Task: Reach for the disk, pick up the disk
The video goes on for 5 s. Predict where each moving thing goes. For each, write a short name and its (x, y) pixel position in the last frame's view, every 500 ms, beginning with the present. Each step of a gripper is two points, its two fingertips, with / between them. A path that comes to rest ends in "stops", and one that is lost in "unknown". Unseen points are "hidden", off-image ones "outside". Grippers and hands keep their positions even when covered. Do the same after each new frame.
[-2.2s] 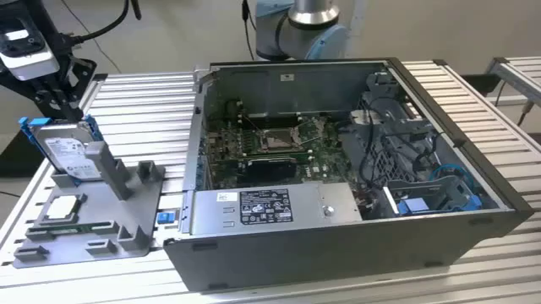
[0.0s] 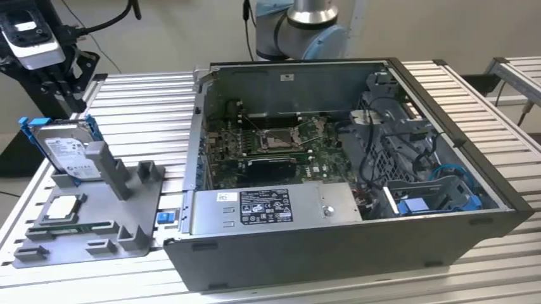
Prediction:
gripper: (83, 116)/(83, 116) (80, 114)/(80, 114) (70, 114)/(70, 114) (58, 115)/(58, 115) (46, 116)/(46, 116) (38, 117)/(38, 117) stops

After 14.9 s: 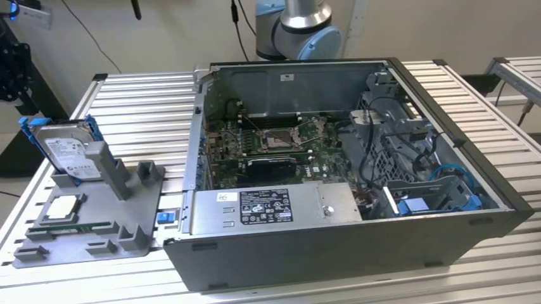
gripper: (35, 119)/(35, 119) (44, 97)/(14, 131) (44, 97)/(14, 131) (44, 98)/(15, 131) (46, 98)/(17, 131) (48, 98)/(20, 131) (48, 98)/(20, 131) (49, 99)/(21, 132) (50, 101)/(22, 133) (51, 102)/(24, 135) (52, 104)/(25, 137)

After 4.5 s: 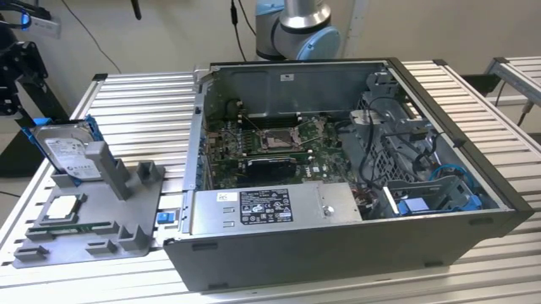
gripper: (51, 102)/(24, 135) (52, 104)/(25, 137) (53, 104)/(26, 137) (53, 105)/(26, 138) (54, 106)/(27, 139) (55, 108)/(28, 141) (57, 111)/(31, 144) (59, 114)/(35, 147) (62, 117)/(39, 150) (64, 120)/(43, 153) (67, 123)/(46, 156)

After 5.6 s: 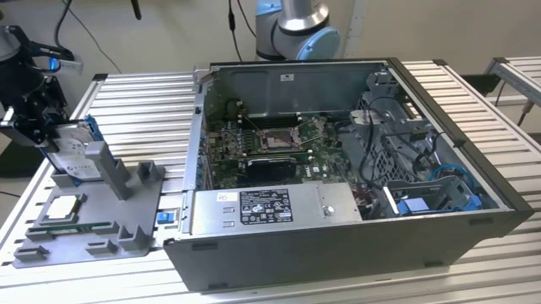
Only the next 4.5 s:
gripper: (70, 127)/(50, 160) (72, 129)/(52, 162) (72, 130)/(53, 162) (73, 130)/(54, 163) (73, 130)/(55, 163) (73, 136)/(61, 158) (70, 149)/(70, 149) stops

